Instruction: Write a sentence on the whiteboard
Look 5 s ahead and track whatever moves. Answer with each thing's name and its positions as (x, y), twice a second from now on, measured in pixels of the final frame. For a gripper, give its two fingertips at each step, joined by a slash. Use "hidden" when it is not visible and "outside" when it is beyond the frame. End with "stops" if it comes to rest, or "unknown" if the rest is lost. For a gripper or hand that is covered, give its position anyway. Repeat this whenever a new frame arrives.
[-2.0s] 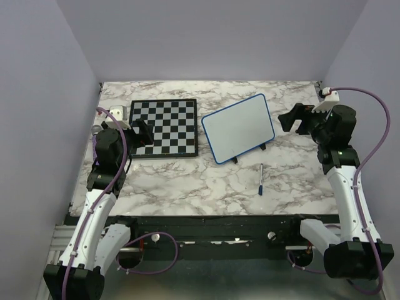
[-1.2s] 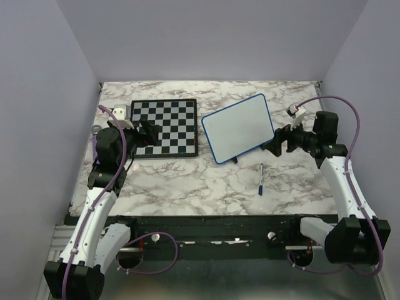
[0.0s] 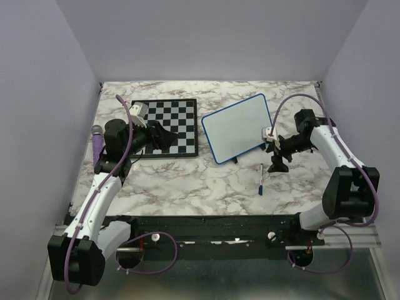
white marker pen: (261, 178) (261, 178) (262, 178) (263, 178) (260, 178) (255, 165) (259, 158) (258, 157) (250, 161) (246, 168) (242, 177)
blue marker cap: (261, 190) (261, 190) (256, 186) (252, 183) (246, 175) (247, 153) (254, 144) (258, 142) (253, 147) (254, 155) (252, 164)
robot's left gripper: (163, 130)/(178, 134) (164, 130)/(178, 134) (164, 130)/(178, 134) (164, 129)/(179, 134) (178, 131)/(189, 136) (209, 160)/(218, 167) (245, 160)/(256, 167) (260, 162)/(267, 166) (264, 165)/(264, 165) (245, 177)/(245, 177) (242, 183)/(242, 183)
robot's right gripper: (268, 171)/(266, 152) (268, 182)/(258, 168) (264, 182)/(260, 176) (263, 180)/(262, 178) (257, 178)/(257, 176) (254, 162)/(254, 161) (260, 155)/(260, 154) (261, 152)/(262, 152) (261, 155)/(262, 151) (255, 160)/(253, 146) (248, 170)/(245, 159)

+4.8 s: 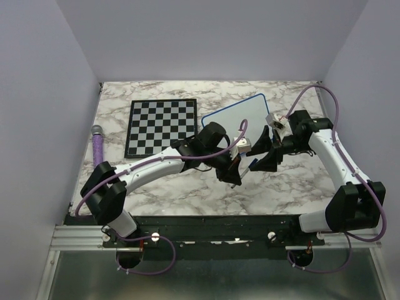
white marker pen: (242, 176) (242, 178) (242, 180) (243, 175) (244, 152) (243, 150) stops
robot's left gripper: (242, 183)/(242, 183) (241, 186)/(241, 186) (240, 186)/(240, 186) (226, 164)/(232, 179) (232, 146)/(236, 156) (244, 147)/(245, 154) (245, 148)/(247, 153) (245, 153)/(247, 155) stops
robot's right gripper: (251, 168)/(247, 154) (246, 174)/(245, 170) (245, 172)/(245, 170) (250, 165)/(250, 163) (248, 145)/(247, 143) (246, 139)/(245, 138) (245, 139)/(245, 138) stops

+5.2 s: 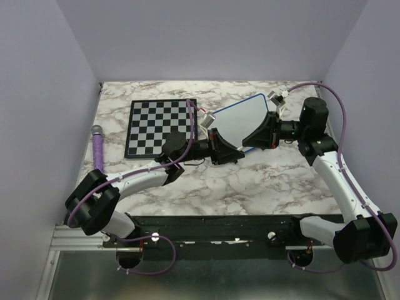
white marker pen: (242, 148) (241, 147) (241, 147) (239, 149) (225, 155) (220, 166) (227, 166) (230, 168) (231, 168) (230, 166) (230, 165)
robot's left gripper: (245, 153)/(245, 154) (245, 153)/(245, 154) (244, 152)/(245, 156) (244, 155)/(244, 155) (232, 159)/(232, 159) (222, 171)/(222, 172) (228, 172)/(229, 172) (229, 173)/(230, 175) (228, 168)/(230, 173) (228, 167)/(230, 171) (228, 166)/(229, 169)
robot's right gripper: (243, 141)/(243, 140) (243, 141)/(243, 140) (243, 141)/(243, 139) (243, 141)/(243, 140) (254, 133)/(259, 116) (243, 160)/(242, 138) (235, 168)/(233, 157) (235, 167)/(235, 166) (235, 167)/(235, 167) (234, 164)/(234, 163) (234, 163)/(234, 163)

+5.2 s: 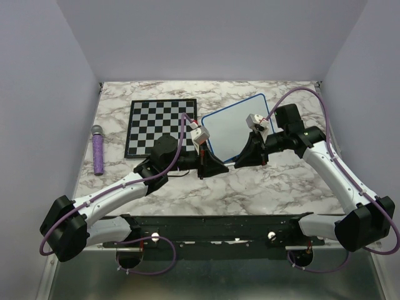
white marker pen: (230, 165) (230, 165) (229, 166) (207, 164) (197, 159) (204, 161) (215, 167) (217, 169) (209, 168) (200, 164) (192, 161)
blue marker cap: hidden hidden (242, 163) (218, 156) (207, 149) (216, 153) (228, 162) (237, 161) hidden hidden (261, 173)
robot's left gripper: (229, 168)/(229, 169) (229, 169)/(230, 170) (230, 170)/(230, 171) (207, 167)/(208, 167) (194, 160)/(195, 160) (212, 162)/(213, 162) (219, 171)/(220, 172) (220, 173)/(220, 173) (214, 170)/(214, 171) (197, 162)/(197, 163) (194, 161)/(194, 161)
robot's right gripper: (234, 163)/(234, 163) (234, 164)/(234, 163) (236, 171)/(232, 157) (256, 129)/(267, 112) (264, 121)/(276, 113) (245, 165)/(239, 142) (233, 172)/(228, 158) (230, 166)/(230, 166) (252, 162)/(252, 162) (258, 170)/(259, 168) (258, 171)/(262, 163)

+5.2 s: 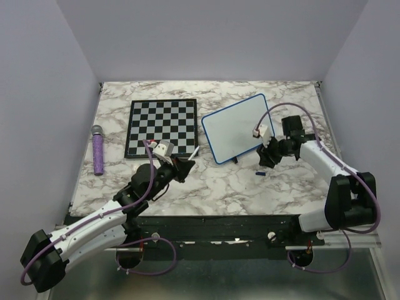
robot's right gripper: (260, 163)/(265, 154) (271, 109)/(277, 101) (266, 106)/(272, 101) (262, 110)/(267, 107) (260, 111)/(262, 109) (259, 108)/(259, 108) (265, 113)/(265, 112) (269, 116)/(269, 116) (270, 115)/(270, 114) (271, 108)/(273, 106) (264, 110)/(265, 108)

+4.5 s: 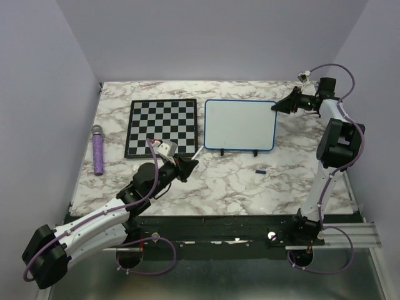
white marker pen: (193, 159) (194, 159) (193, 158) (194, 157) (195, 155) (197, 151) (198, 147) (199, 144) (200, 143) (200, 143) (202, 139)
robot's left gripper: (197, 160)/(197, 160) (198, 160)/(198, 160) (197, 159)/(198, 159) (197, 159)/(198, 159) (198, 159)/(199, 159) (201, 150)/(202, 150) (204, 148)/(204, 148) (202, 145)/(203, 146) (203, 145)/(203, 145) (203, 146)/(204, 146) (205, 141)/(205, 142)
robot's right gripper: (271, 108)/(273, 106) (263, 110)/(264, 109) (263, 112)/(263, 111) (268, 123)/(268, 123) (268, 124)/(268, 124) stops

